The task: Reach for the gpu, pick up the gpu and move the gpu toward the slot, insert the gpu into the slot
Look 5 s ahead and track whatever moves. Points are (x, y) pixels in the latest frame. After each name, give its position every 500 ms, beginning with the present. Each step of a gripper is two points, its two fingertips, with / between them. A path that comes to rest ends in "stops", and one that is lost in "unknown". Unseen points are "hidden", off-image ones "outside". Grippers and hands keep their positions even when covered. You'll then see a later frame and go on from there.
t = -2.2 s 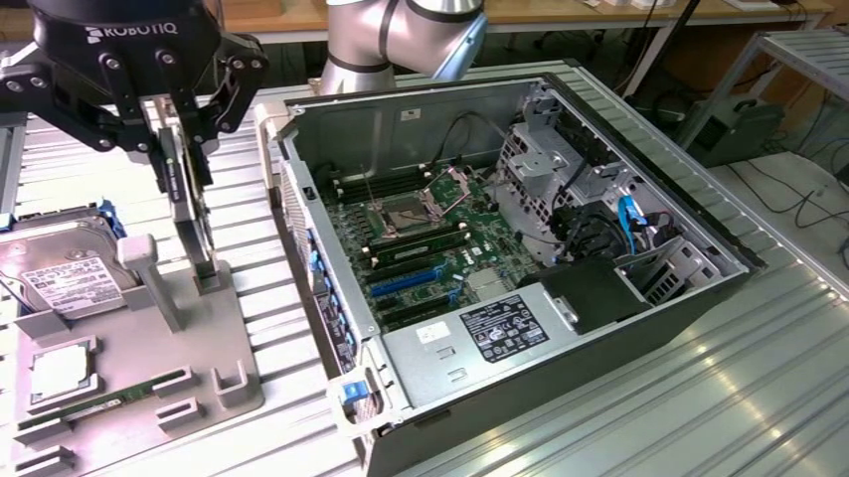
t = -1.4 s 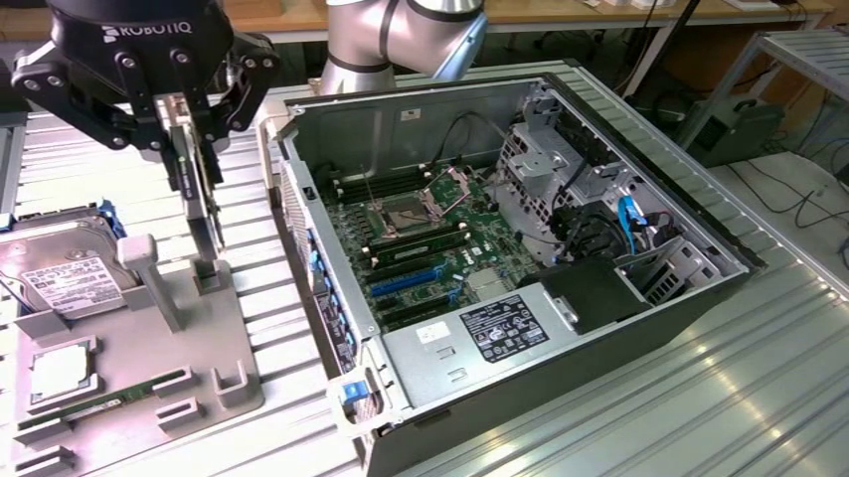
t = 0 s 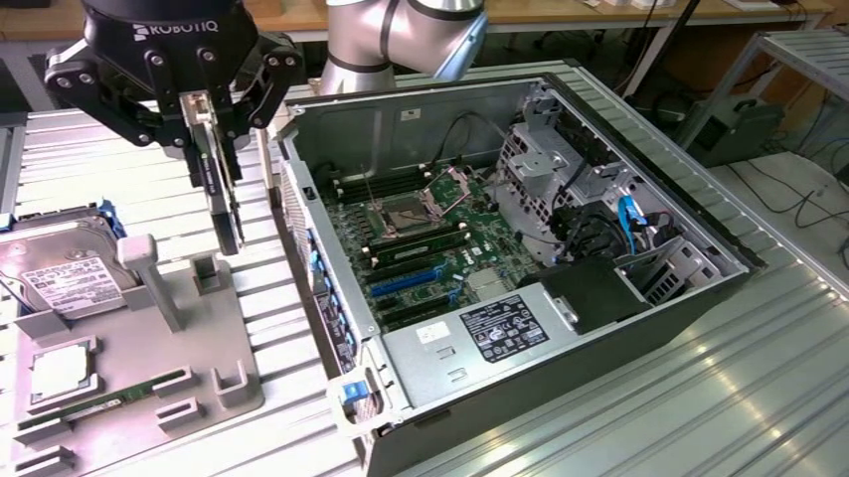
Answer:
graphics card: (215, 178) (222, 176) (228, 174) (233, 174) (241, 172) (248, 171) (255, 170) (263, 168) (271, 167) (277, 166) (284, 165)
gripper: (230, 173)/(204, 177) (237, 171)/(211, 176) (242, 170)/(217, 175) (248, 169)/(223, 174) (254, 168)/(229, 173) (260, 167)/(235, 172) (265, 166)/(240, 171) (274, 165)/(249, 170) (280, 164)/(256, 168) (285, 163)/(261, 168) (290, 162)/(267, 167)

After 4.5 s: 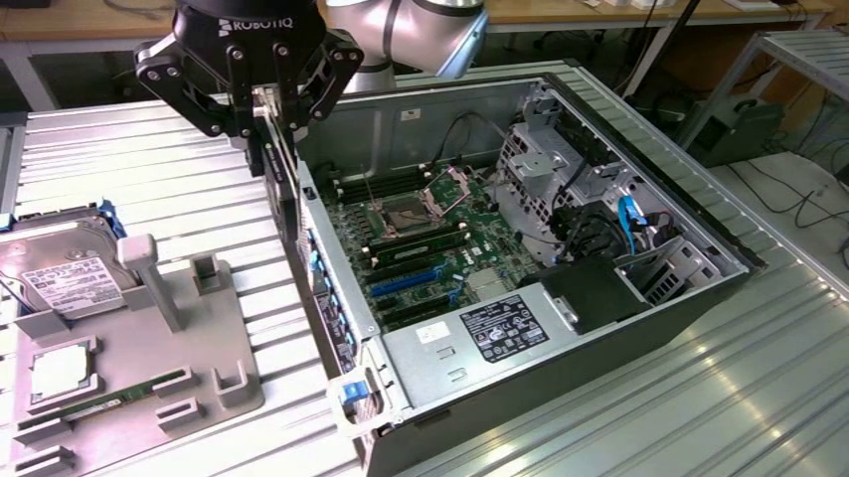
graphics card: (277, 166) (284, 165) (290, 164) (295, 163) (302, 161) (306, 160) (313, 159) (320, 158) (327, 157) (335, 156) (342, 156)
gripper: (285, 163)/(261, 168) (290, 162)/(267, 167) (296, 161)/(272, 166) (301, 160)/(278, 165) (306, 160)/(283, 164) (311, 159)/(288, 163) (316, 158)/(294, 162) (322, 157)/(300, 161) (328, 156)/(306, 160) (334, 155)/(312, 159) (341, 154)/(320, 158)

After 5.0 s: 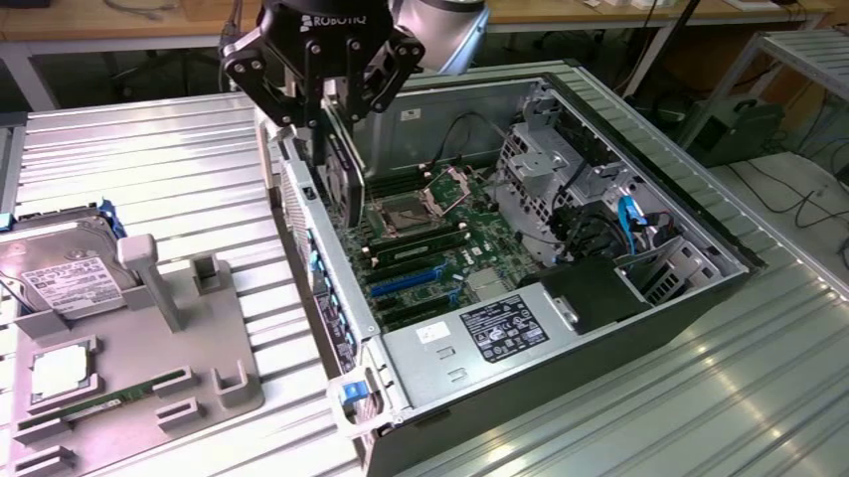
graphics card: (342, 156) (353, 155) (368, 153) (389, 150) (417, 146) (441, 143) (462, 139) (483, 136) (506, 132) stops
gripper: (341, 154)/(320, 158) (348, 152)/(326, 156) (363, 150)/(342, 154) (387, 146)/(367, 150) (411, 143)/(392, 147) (435, 140)/(417, 144) (458, 137)/(440, 141) (478, 135)/(462, 138) (505, 131)/(489, 134) stops

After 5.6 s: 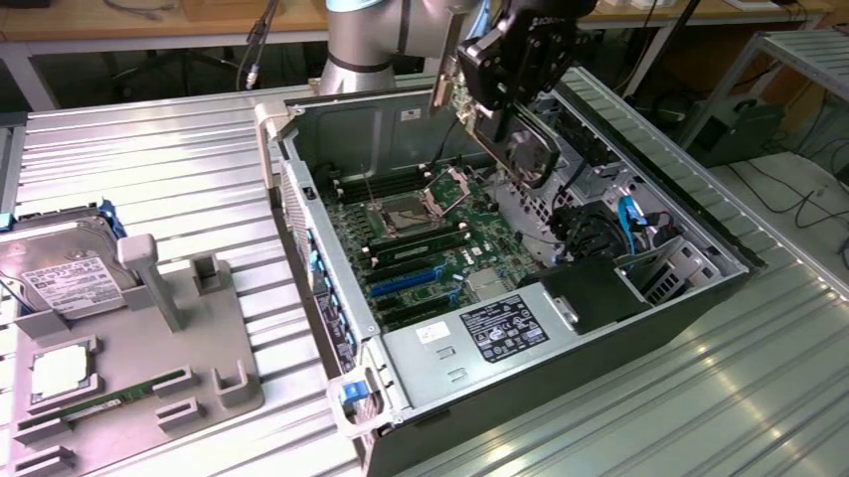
graphics card: (508, 130) (505, 129) (502, 127) (499, 126) (497, 126) (494, 125) (492, 125) (490, 125) stops

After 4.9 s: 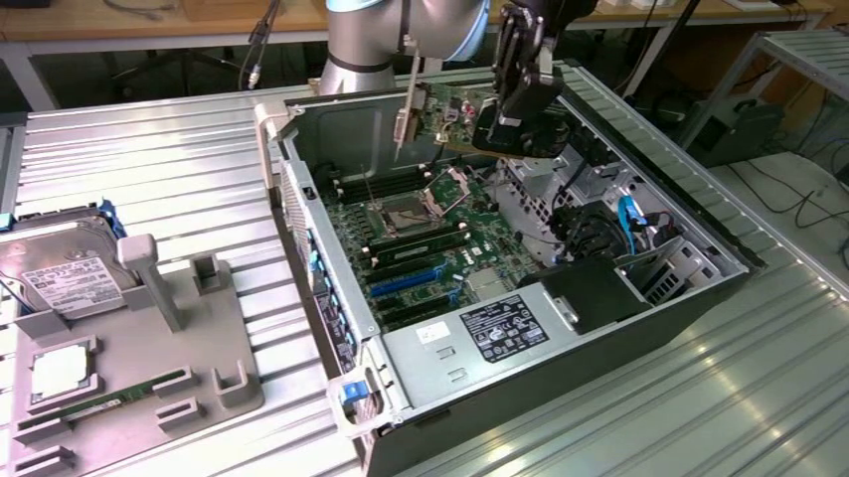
graphics card: (484, 123) (484, 124) (484, 125) (483, 125) (483, 126) (484, 127) (482, 132) (478, 139) (475, 144) (449, 187) (425, 218)
gripper: (496, 126)/(498, 138) (495, 126)/(499, 139) (494, 127)/(500, 139) (493, 127)/(501, 139) (492, 127)/(501, 139) (492, 127)/(502, 139) (490, 131)/(500, 143) (487, 139)/(496, 151) (484, 150)/(493, 161) (468, 187)/(476, 199) (434, 212)/(441, 224)

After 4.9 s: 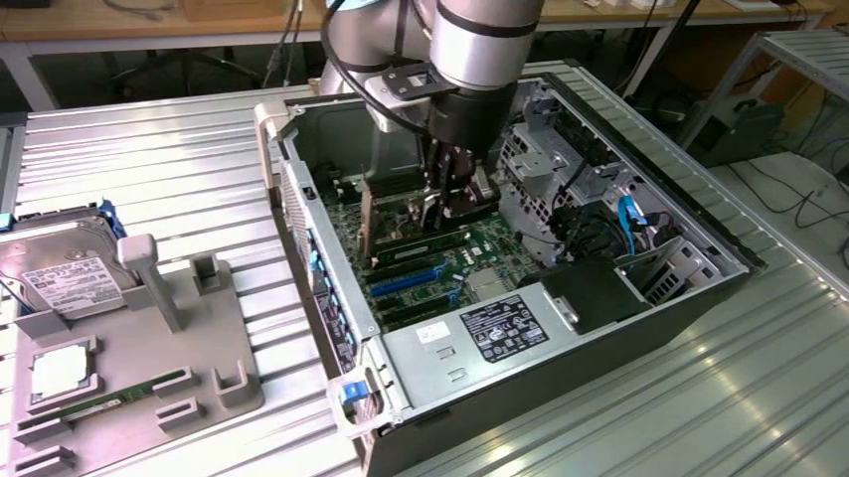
graphics card: (426, 217) (421, 223) (417, 229) (414, 235) (411, 240) (408, 245) (406, 249) (404, 253) (403, 257) stops
gripper: (438, 206)/(445, 218) (430, 218)/(438, 229) (427, 223)/(434, 235) (423, 227)/(430, 239) (420, 232)/(428, 243) (419, 238)/(426, 249) (417, 241)/(424, 252) (417, 244)/(424, 256) (415, 246)/(422, 258) stops

